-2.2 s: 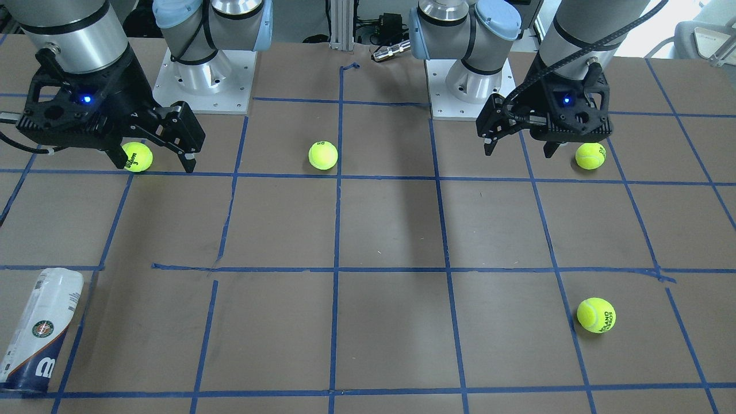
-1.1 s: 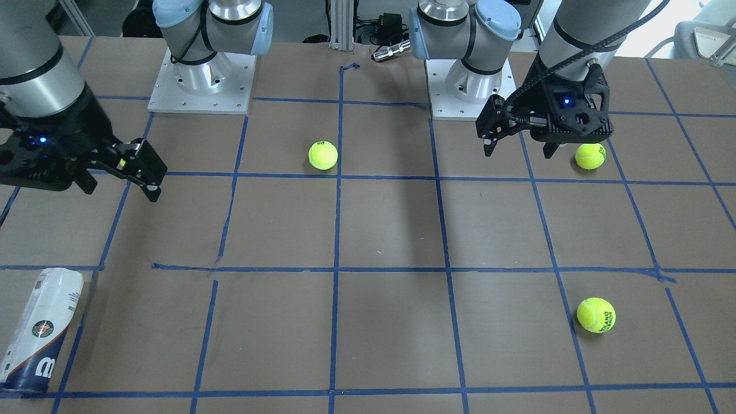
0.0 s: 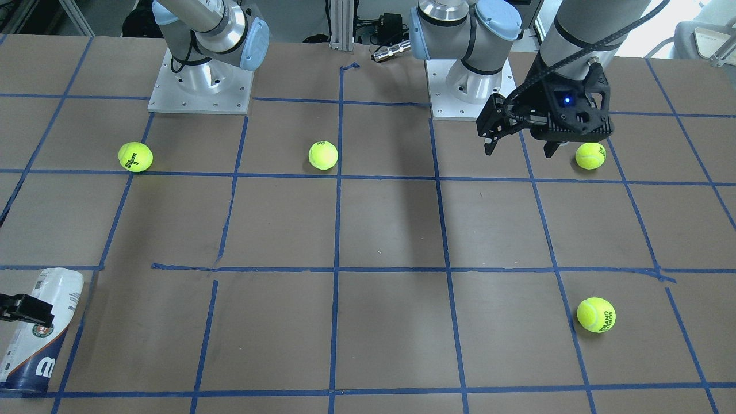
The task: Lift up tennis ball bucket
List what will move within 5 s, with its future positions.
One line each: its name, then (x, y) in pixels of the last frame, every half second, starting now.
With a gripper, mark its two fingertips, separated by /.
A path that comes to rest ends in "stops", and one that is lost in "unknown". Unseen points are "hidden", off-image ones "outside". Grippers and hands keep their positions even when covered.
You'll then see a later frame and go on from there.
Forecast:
white and blue tennis ball can: (41, 331) (41, 331) (41, 331) (40, 331) (39, 331) (37, 330) (55, 332) (139, 329) (251, 321) (338, 292) (365, 288)
robot's left gripper: (543, 154)/(489, 152) (543, 154)/(489, 152) (546, 154)/(492, 153) (547, 154)/(493, 153) (547, 153)/(493, 151) (549, 153)/(494, 152) (551, 153)/(496, 152) (581, 153)/(526, 153) (588, 152)/(533, 152) (599, 151)/(545, 151) (605, 151)/(550, 149)
robot's right gripper: (46, 321)/outside (58, 336)/(8, 335) (66, 339)/(18, 339) (73, 337)/(27, 337) (71, 337)/(32, 337) (64, 335)/(30, 338) (75, 331)/(38, 345) (158, 326)/(126, 354) (272, 309)/(255, 343) (350, 281)/(348, 313) (387, 274)/(390, 305)

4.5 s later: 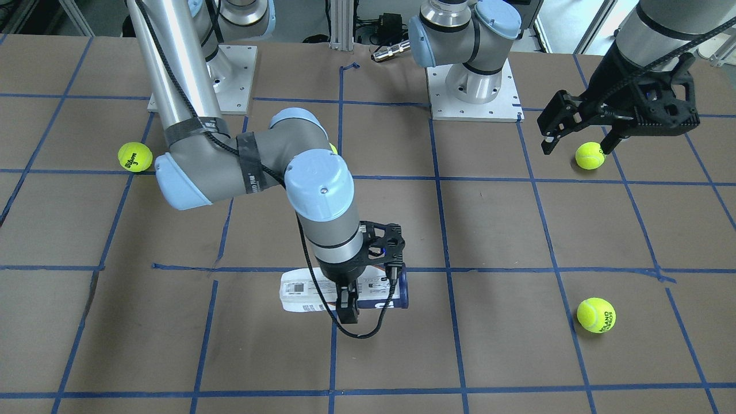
white and blue tennis ball can: (344, 290) (366, 288) (389, 286) (396, 287) stops
robot's left gripper: (600, 151)/(546, 151) (605, 151)/(550, 149) (605, 151)/(550, 148) (604, 151)/(549, 148) (603, 151)/(548, 149) (599, 152)/(545, 149) (590, 157)/(537, 153) (552, 197)/(506, 189) (510, 242)/(472, 233) (484, 270)/(451, 261) (466, 278)/(437, 273)
robot's right gripper: (354, 280)/(352, 312) (388, 274)/(392, 305) (399, 272)/(403, 302) (398, 270)/(402, 304) (397, 267)/(401, 305) (386, 255)/(387, 295) (327, 230)/(312, 276) (241, 198)/(198, 244) (226, 151)/(171, 187) (212, 149)/(144, 167) (206, 151)/(139, 156)

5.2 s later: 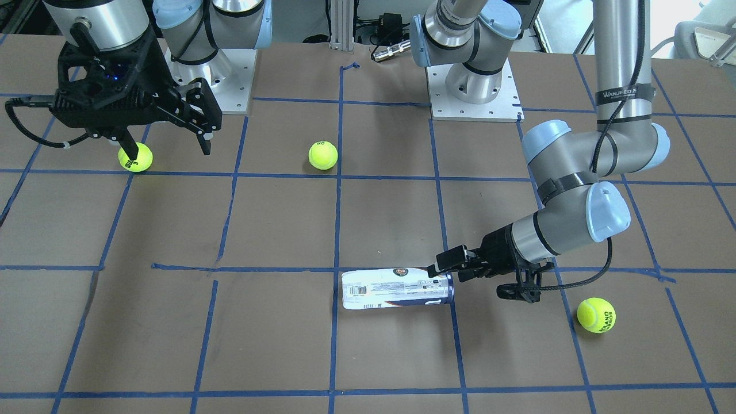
white and blue tennis ball can: (397, 287) (394, 288) (392, 289) (401, 294) (425, 301) (448, 307) (436, 303) (432, 299) stops
robot's left gripper: (456, 277)/(428, 273) (441, 274)/(414, 270) (432, 278)/(422, 276) (442, 283)/(435, 283) (458, 291)/(458, 291) (455, 291)/(455, 291) (435, 284)/(435, 284) (424, 279)/(424, 279) (438, 274)/(400, 272) (454, 252)/(399, 248) (534, 215)/(475, 209)
robot's right gripper: (206, 151)/(139, 155) (205, 147)/(139, 149) (202, 148)/(138, 145) (200, 148)/(136, 144) (200, 147)/(136, 144) (197, 148)/(132, 144) (191, 148)/(127, 144) stops

